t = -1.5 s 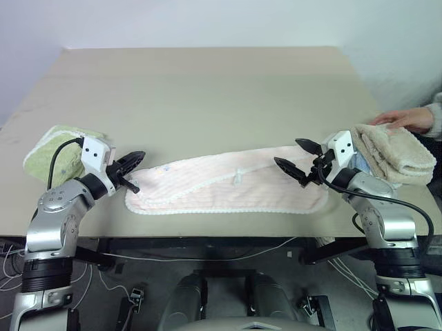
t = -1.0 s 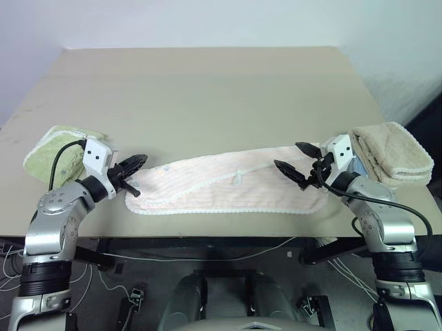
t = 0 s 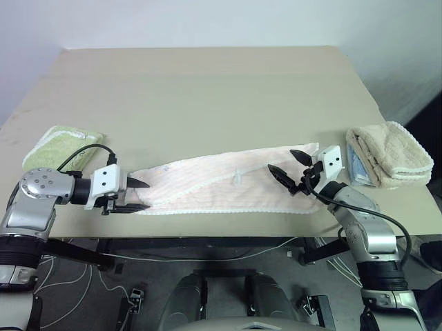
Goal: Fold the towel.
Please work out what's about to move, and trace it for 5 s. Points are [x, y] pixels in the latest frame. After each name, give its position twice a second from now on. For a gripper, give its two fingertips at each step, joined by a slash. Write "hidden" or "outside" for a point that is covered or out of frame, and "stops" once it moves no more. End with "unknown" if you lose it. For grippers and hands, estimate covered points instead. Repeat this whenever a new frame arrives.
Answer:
pink towel: [231, 183] [231, 183] [231, 183] [231, 183] [231, 182] [230, 182] [229, 181] [220, 127] [211, 114] [207, 150] [210, 169]
left gripper: [150, 186]/[150, 207] [154, 192]/[154, 204] [159, 197]/[158, 202] [151, 178]/[153, 182] [148, 167]/[150, 170] [148, 168]/[151, 171] [147, 162]/[150, 165] [121, 88]/[124, 91] [105, 100]/[108, 103] [110, 155]/[112, 158] [112, 171]/[115, 174]
right gripper: [289, 150]/[267, 164] [290, 151]/[268, 165] [291, 151]/[268, 165] [299, 139]/[276, 158] [315, 134]/[301, 163] [311, 133]/[306, 156] [309, 138]/[310, 145] [318, 78]/[319, 82] [319, 93]/[318, 97] [314, 147]/[315, 151] [310, 167]/[311, 172]

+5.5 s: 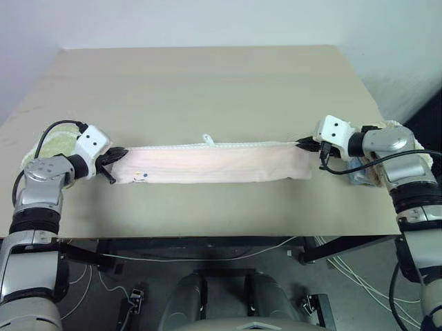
pink towel: [213, 163] [211, 162] [211, 162] [211, 162] [210, 162] [214, 162] [228, 160] [230, 159] [213, 162] stops
left gripper: [126, 148]/[128, 151] [119, 146]/[131, 156] [95, 137]/[117, 142] [148, 142]/[166, 163] [178, 155]/[192, 180] [180, 161]/[194, 186] [180, 160]/[194, 185] [182, 159]/[197, 184] [181, 161]/[197, 183] [171, 164]/[191, 182] [157, 179]/[178, 179]
right gripper: [296, 141]/[296, 145] [296, 132]/[291, 148] [316, 120]/[296, 146] [288, 164]/[287, 174] [290, 160]/[296, 178] [298, 162]/[301, 172] [311, 152]/[313, 156] [283, 145]/[283, 148] [237, 162]/[234, 167] [244, 144]/[232, 158] [243, 138]/[242, 141]

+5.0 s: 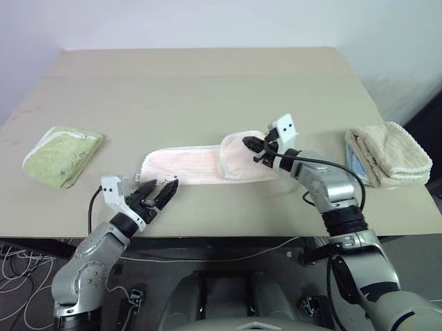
pink towel: [213, 162] [213, 163] [215, 163] [207, 163] [186, 159] [203, 150] [207, 157] stops
left gripper: [157, 179]/[178, 179] [151, 185]/[169, 174] [156, 170]/[162, 159] [147, 167]/[151, 160] [124, 154]/[126, 151] [191, 117]/[193, 114] [226, 167]/[228, 169] [221, 155]/[239, 169] [207, 154]/[216, 160] [199, 158]/[201, 160] [157, 168]/[159, 146]
right gripper: [243, 138]/[242, 141] [237, 152]/[236, 154] [242, 126]/[242, 128] [245, 129]/[244, 131] [249, 132]/[248, 135] [257, 132]/[256, 135] [260, 134]/[259, 137] [259, 132]/[258, 135] [233, 147]/[232, 150] [218, 161]/[217, 163] [227, 148]/[225, 151]

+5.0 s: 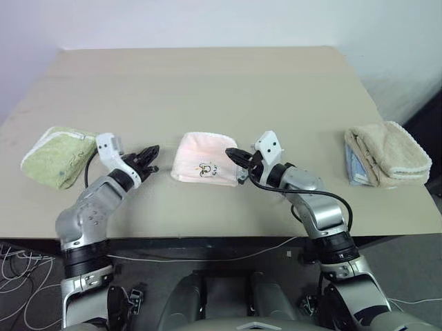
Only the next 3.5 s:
pink towel: [206, 159] [207, 159] [211, 159] [215, 158] [188, 147] [77, 126] [60, 128] [61, 128]
left gripper: [157, 168]/[159, 146] [172, 177]/[186, 155] [181, 174]/[191, 158] [190, 170]/[195, 162] [166, 152]/[167, 148] [60, 130]/[61, 127] [62, 143]/[62, 138] [135, 135]/[138, 125]
right gripper: [227, 148]/[225, 151] [229, 146]/[227, 148] [231, 143]/[230, 145] [232, 141]/[231, 144] [242, 126]/[241, 128] [258, 115]/[257, 118] [260, 112]/[258, 114] [257, 112]/[254, 114]

